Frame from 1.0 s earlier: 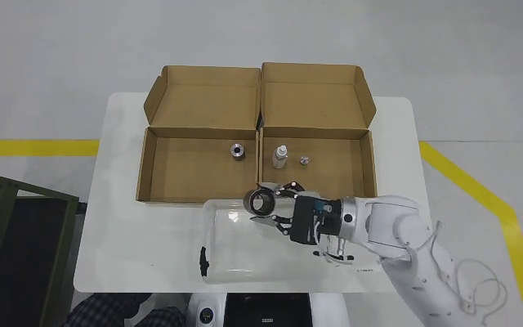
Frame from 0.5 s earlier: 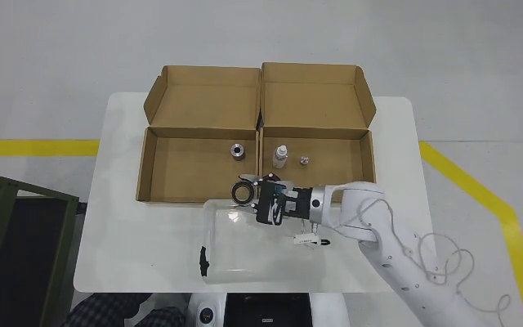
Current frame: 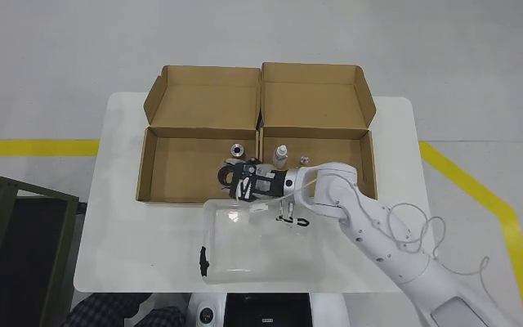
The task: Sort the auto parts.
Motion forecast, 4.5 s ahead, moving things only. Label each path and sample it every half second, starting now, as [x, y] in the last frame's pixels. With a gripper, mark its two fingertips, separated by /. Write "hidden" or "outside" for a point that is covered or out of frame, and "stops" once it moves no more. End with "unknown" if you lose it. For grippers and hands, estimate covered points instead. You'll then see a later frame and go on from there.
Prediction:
dark metal cylindrical sleeve: [228, 176] [230, 171] hidden hidden hidden hidden [239, 172] stops
robot's right gripper: [223, 189]/[227, 165] [225, 183]/[230, 161] [230, 181]/[234, 161] [229, 182]/[234, 162] [227, 192]/[236, 146] [226, 185]/[242, 131] [261, 189]/[287, 134] [308, 185]/[345, 141] [344, 192]/[390, 157] [363, 204]/[416, 171]

